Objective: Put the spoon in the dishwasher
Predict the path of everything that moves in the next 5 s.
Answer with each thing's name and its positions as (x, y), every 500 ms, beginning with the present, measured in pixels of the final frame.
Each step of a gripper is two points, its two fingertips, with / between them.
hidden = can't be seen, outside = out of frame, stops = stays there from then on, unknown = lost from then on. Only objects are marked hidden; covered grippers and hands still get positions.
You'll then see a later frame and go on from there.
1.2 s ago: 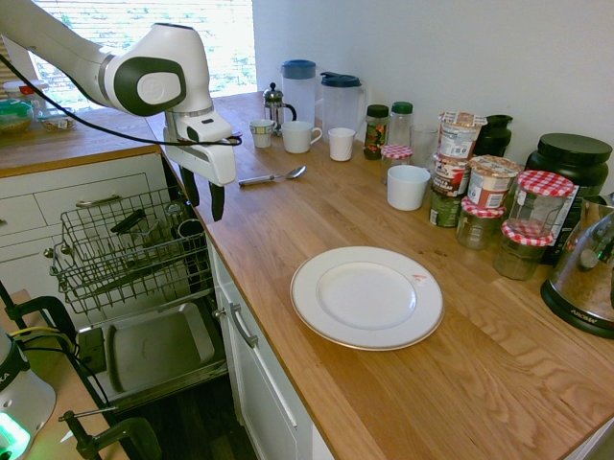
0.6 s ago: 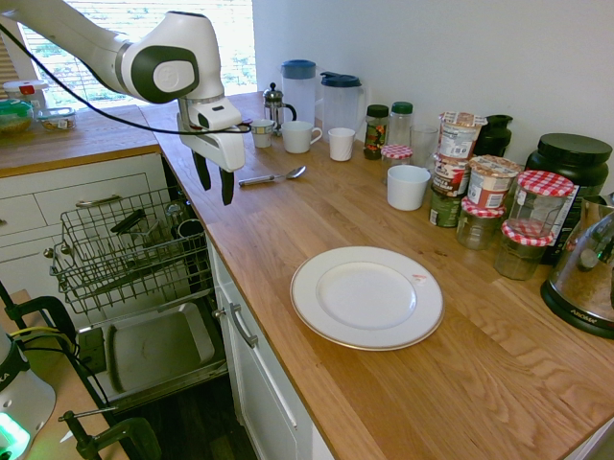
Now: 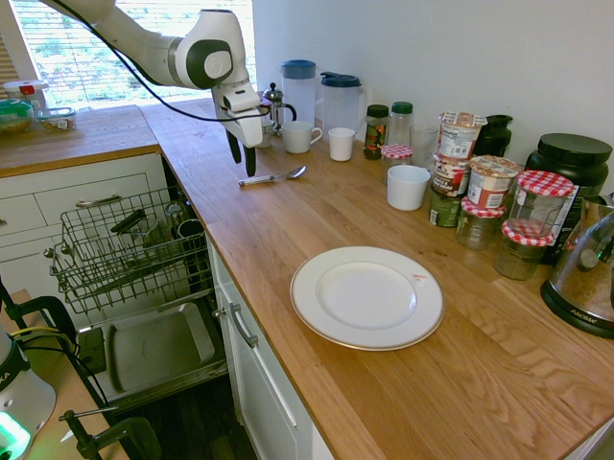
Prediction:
metal spoon: (274, 176) (274, 176) (274, 176) (274, 176) (274, 176) (274, 176) (275, 177) (275, 176) (249, 150) (205, 161) (158, 179)
gripper: (253, 175)/(240, 163) (271, 179)/(263, 167) (282, 184)/(275, 172) (284, 185)/(277, 174) (283, 187)/(277, 175) (283, 186)/(277, 175) (281, 183)/(278, 177) (278, 178)/(278, 177) (260, 152)/(260, 151) (181, 156)/(181, 156) (157, 171)/(156, 170)

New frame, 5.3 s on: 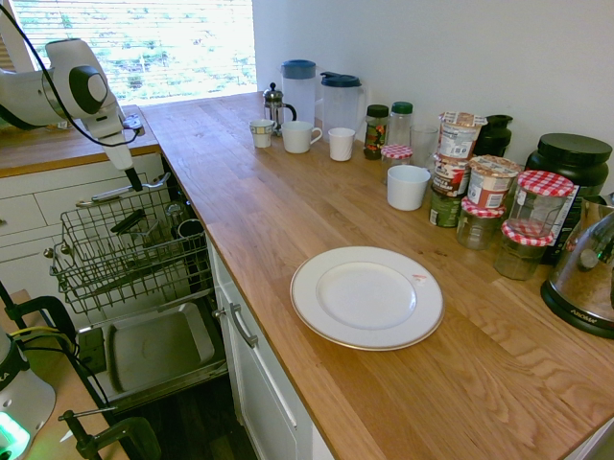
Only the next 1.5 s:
metal spoon: (133, 188) (124, 225) (126, 249) (131, 269)
gripper: (140, 186)/(140, 185) (128, 225)/(128, 224) (130, 249)/(130, 249) (133, 256)/(133, 255)

